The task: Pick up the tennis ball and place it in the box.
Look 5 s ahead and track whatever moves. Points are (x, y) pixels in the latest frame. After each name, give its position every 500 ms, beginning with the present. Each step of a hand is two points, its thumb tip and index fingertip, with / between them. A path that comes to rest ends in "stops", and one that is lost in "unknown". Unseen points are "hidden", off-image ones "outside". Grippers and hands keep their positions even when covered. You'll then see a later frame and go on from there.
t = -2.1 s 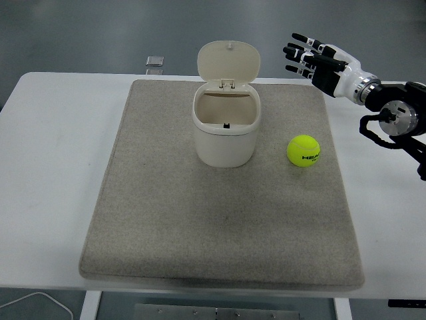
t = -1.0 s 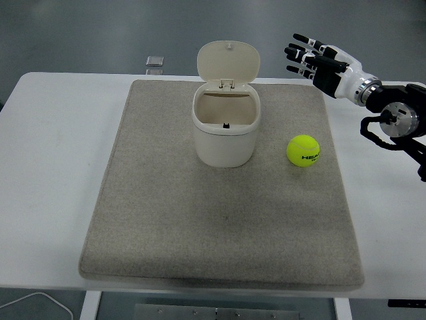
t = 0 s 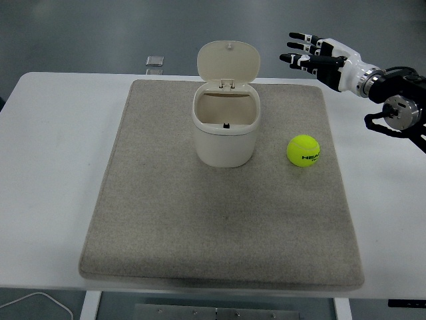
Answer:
yellow tennis ball: (304, 151) (304, 151) (304, 151) (304, 151) (304, 151) (304, 151) (304, 151) (302, 150) (301, 150) (302, 145) (303, 139)
black and white robot hand: (280, 57)/(290, 35) (279, 71)/(287, 42) (289, 101)/(286, 65) (305, 133)/(284, 94) (313, 156)/(287, 117) (311, 169)/(285, 131) (312, 169)/(288, 131) (310, 167)/(286, 132) (306, 165)/(285, 136) (306, 160)/(286, 135) (306, 154)/(287, 128)

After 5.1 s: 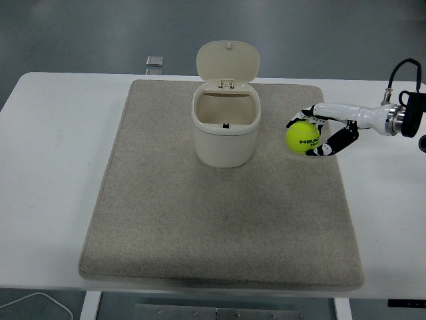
yellow tennis ball: (303, 137) (305, 117) (296, 90) (259, 89) (242, 92) (235, 97) (232, 104) (230, 120) (231, 126) (235, 124) (237, 123)
black and white robot hand: (306, 153)/(287, 127) (309, 133)/(288, 105) (300, 108)/(277, 77) (266, 108)/(240, 76) (248, 110)/(222, 80) (241, 115)/(215, 85) (240, 119)/(214, 88) (248, 122)/(215, 78) (274, 114)/(244, 71) (300, 92)/(284, 52) (298, 64)/(299, 34)

